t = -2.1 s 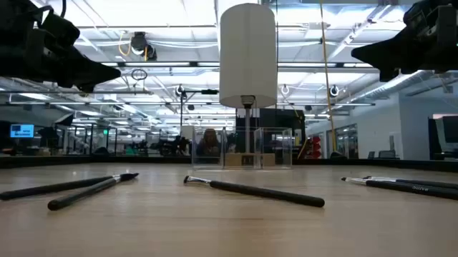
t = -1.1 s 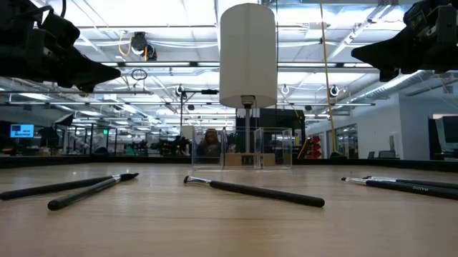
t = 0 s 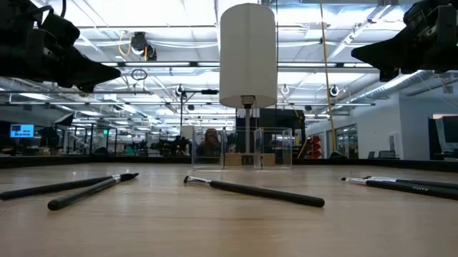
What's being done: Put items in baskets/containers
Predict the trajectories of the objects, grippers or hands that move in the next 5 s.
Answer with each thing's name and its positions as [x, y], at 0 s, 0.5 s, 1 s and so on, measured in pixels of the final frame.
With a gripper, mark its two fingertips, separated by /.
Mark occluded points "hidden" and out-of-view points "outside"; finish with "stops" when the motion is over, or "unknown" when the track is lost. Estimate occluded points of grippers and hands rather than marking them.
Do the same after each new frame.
robot's left gripper: [122, 74]/[121, 73] [122, 74]/[121, 74] [122, 74]/[121, 74] [122, 74]/[121, 73] [122, 74]/[121, 74] [122, 74]/[121, 74] [122, 74]/[121, 73] [122, 74]/[121, 73] [123, 71]/[122, 70] [125, 63]/[125, 62] [126, 63]/[125, 62]
robot's right gripper: [355, 73]/[355, 73] [355, 73]/[355, 73] [355, 73]/[355, 73] [355, 73]/[355, 73] [355, 73]/[355, 73] [355, 73]/[355, 73] [355, 73]/[355, 73] [356, 60]/[356, 60] [353, 56]/[353, 56] [347, 54]/[347, 54] [312, 44]/[312, 44]

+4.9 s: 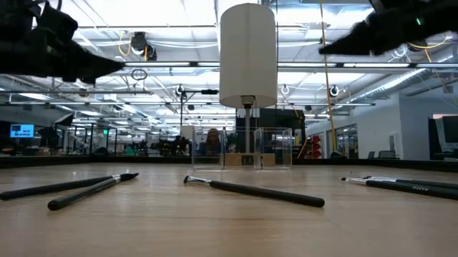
thin eyeliner brush: [414, 181] [414, 181] [414, 181] [414, 181] [414, 181] [414, 181] [414, 181] [416, 181] [424, 181] [430, 181] [448, 181]
robot's left gripper: [125, 65]/[124, 64] [126, 58]/[125, 57] [122, 81]/[122, 79] [125, 84]/[125, 82] stops
robot's right gripper: [319, 52]/[319, 52] [341, 25]/[341, 25] [414, 100]/[412, 99] [427, 157]/[416, 150] [418, 171]/[412, 164] [401, 169]/[398, 163] [408, 184]/[405, 176] [408, 184]/[406, 176] [414, 195]/[411, 186] [440, 205]/[435, 194] outside

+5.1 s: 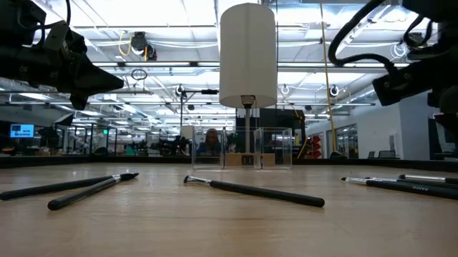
thin eyeliner brush: [453, 181] [453, 181] [449, 181] [445, 181] [432, 175] [376, 113] [308, 43] [266, 32] [271, 66] [265, 84] [261, 106]
robot's left gripper: [125, 86]/[125, 84] [125, 86]/[125, 84] [125, 85]/[125, 84] [125, 85]/[124, 83] [125, 85]/[124, 83] [125, 85]/[124, 83] [125, 85]/[124, 83] [124, 90]/[124, 88] [125, 90]/[125, 88] [124, 93]/[124, 92] [123, 95]/[123, 93]
robot's right gripper: outside outside outside outside outside [401, 153]/[401, 153] [293, 22]/[293, 22] [268, 42]/[268, 42] [270, 78]/[270, 78] [255, 92]/[255, 92] [262, 112]/[262, 112]

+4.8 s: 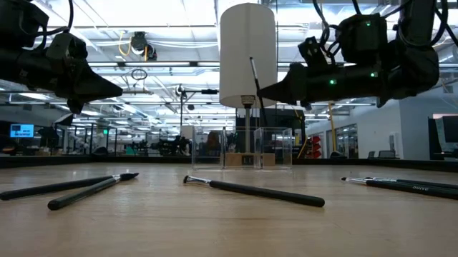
thin eyeliner brush: [260, 96] [263, 120] [266, 127] [267, 133] [267, 138] stops
robot's left gripper: [123, 94]/[123, 93] [123, 95]/[123, 93] [123, 94]/[123, 93] [124, 92]/[123, 91] [123, 95]/[122, 93] [123, 95]/[123, 94] [123, 101]/[123, 99] [123, 107]/[123, 104] [149, 79]/[151, 75] [117, 149]/[121, 147] [61, 161]/[65, 160]
robot's right gripper: [260, 99]/[260, 99] [262, 122]/[262, 122] [263, 127]/[263, 127] [262, 124]/[264, 125] [283, 36]/[283, 38] [322, 39]/[321, 39] [322, 42]/[322, 42] [320, 48]/[320, 48] [321, 52]/[321, 52] [321, 50]/[321, 50] [323, 41]/[323, 41]

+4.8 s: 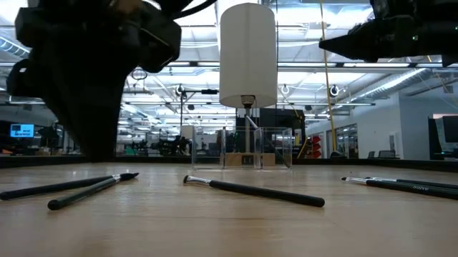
spoolie brush: [93, 190] [93, 190] [93, 190] [93, 190] [93, 190] [93, 190] [97, 190] [109, 190] [117, 191] stops
robot's left gripper: [105, 157]/[109, 155] [47, 169]/[50, 169] [69, 172]/[73, 172] [61, 195]/[64, 196] [38, 190]/[40, 192] [62, 181]/[64, 183] [81, 183]/[84, 184] [134, 179]/[136, 180] [156, 176]/[159, 176] [200, 128]/[201, 127] [129, 198]/[129, 198]

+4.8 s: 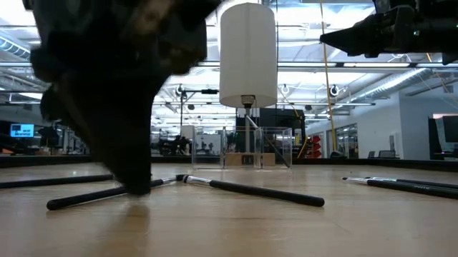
spoolie brush: [117, 191] [112, 190] [106, 189] [103, 188] [102, 188] [102, 188] [102, 188] [102, 188] [100, 188] [96, 186] [94, 186]
angled makeup brush: [254, 191] [254, 191] [254, 191] [254, 191] [254, 191] [254, 191] [254, 191] [254, 191] [257, 192] [262, 192] [266, 193]
robot's left gripper: [146, 190]/[146, 190] [97, 203]/[97, 203] [65, 205]/[65, 206] [74, 192]/[75, 193] [152, 112]/[155, 110] [140, 125]/[151, 124] [135, 161]/[155, 163] [132, 183]/[150, 187] [130, 201]/[141, 204] [143, 204]/[144, 204] [146, 199]/[146, 199]

